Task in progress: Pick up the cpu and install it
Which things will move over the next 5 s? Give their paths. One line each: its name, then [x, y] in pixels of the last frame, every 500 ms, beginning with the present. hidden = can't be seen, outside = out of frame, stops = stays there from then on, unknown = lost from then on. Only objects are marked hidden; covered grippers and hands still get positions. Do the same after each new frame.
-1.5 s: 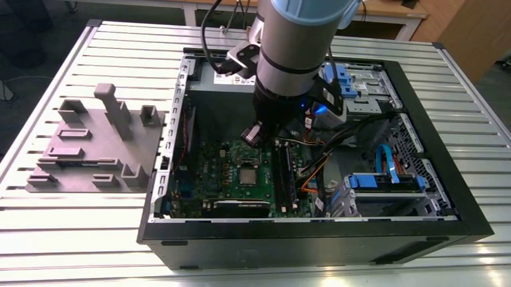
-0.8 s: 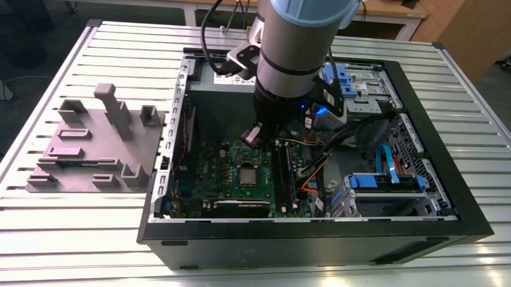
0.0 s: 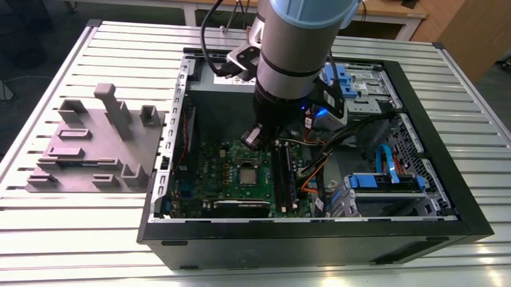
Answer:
metal CPU socket cover: [248, 159] [248, 167] [248, 175] stops

